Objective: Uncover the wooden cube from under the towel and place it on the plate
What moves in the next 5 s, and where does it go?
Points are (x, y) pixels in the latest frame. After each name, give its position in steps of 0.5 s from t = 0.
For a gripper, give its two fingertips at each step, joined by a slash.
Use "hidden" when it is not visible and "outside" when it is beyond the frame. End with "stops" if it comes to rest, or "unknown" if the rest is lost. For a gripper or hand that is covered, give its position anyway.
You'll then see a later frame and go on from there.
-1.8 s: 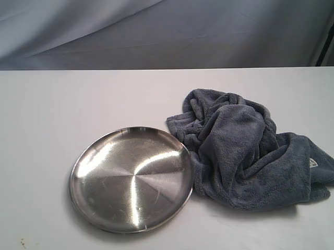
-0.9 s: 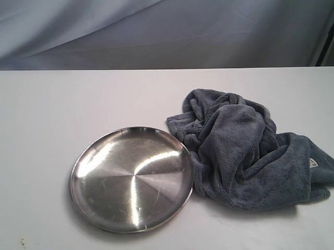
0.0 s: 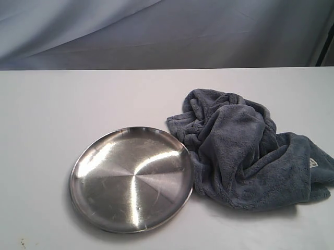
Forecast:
grey towel: (249, 152) (249, 152) (249, 152) (249, 152) (249, 152) (249, 152) (249, 152) (249, 152) (250, 151) (254, 149) (258, 145)
robot's left gripper: outside outside (37, 140)/(37, 140) (148, 135)/(148, 135) (212, 141)/(212, 141) (225, 163)/(228, 164) (210, 167)/(246, 184) (225, 179)/(227, 179) (223, 172)/(225, 173) (236, 132)/(237, 133) (247, 102)/(248, 102)

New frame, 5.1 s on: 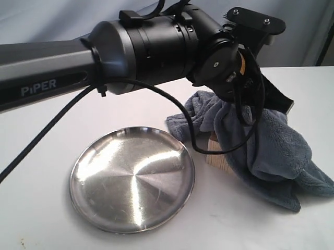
grey towel: (258, 144) (264, 103) (282, 104) (273, 102) (268, 107) (262, 112) (260, 113) (260, 112) (258, 111) (255, 111) (255, 111)
robot's left gripper: (251, 97)/(252, 98) (298, 40)/(299, 41) outside (285, 40)/(286, 40) (239, 76)/(247, 81) (221, 89)/(248, 101) (216, 73)/(243, 85) (203, 106)/(228, 117) (194, 100)/(216, 113) (189, 82)/(215, 93) (185, 79)/(219, 89)

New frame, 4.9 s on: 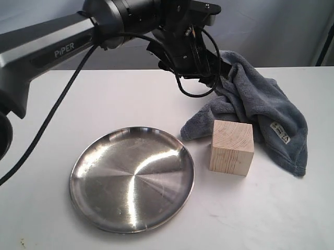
wooden cube: (232, 148) (232, 148) (232, 148) (232, 148) (232, 148) (232, 148) (232, 148) (232, 148) (232, 148) (232, 145) (233, 123)
robot's left gripper: (185, 77)/(215, 87) (214, 96)/(263, 110) (216, 125)/(269, 135) (215, 134)/(264, 141) (212, 143)/(259, 150) (215, 148)/(261, 156) (215, 149)/(260, 157) (217, 149)/(256, 156) (216, 149)/(256, 156) (218, 144)/(257, 152) (218, 122)/(259, 131)

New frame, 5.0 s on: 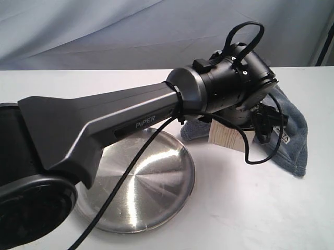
wooden cube: (233, 123) (217, 111) (197, 103) (174, 108) (140, 118) (130, 148) (137, 167) (141, 172) stops
robot's left gripper: (218, 122)/(259, 131) (199, 106)/(239, 115) (176, 101)/(214, 109) (162, 104)/(200, 114) (126, 115)/(168, 118) (115, 150)/(154, 159) (125, 169)/(162, 178) (132, 170)/(168, 179) (132, 162)/(172, 170) (131, 128)/(173, 138) (147, 117)/(167, 122)

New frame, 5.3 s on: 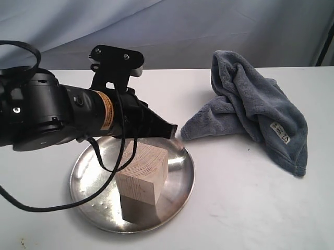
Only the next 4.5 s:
robot's left gripper: (153, 120)/(153, 120) (62, 132)/(62, 132) outside outside outside outside outside outside outside outside

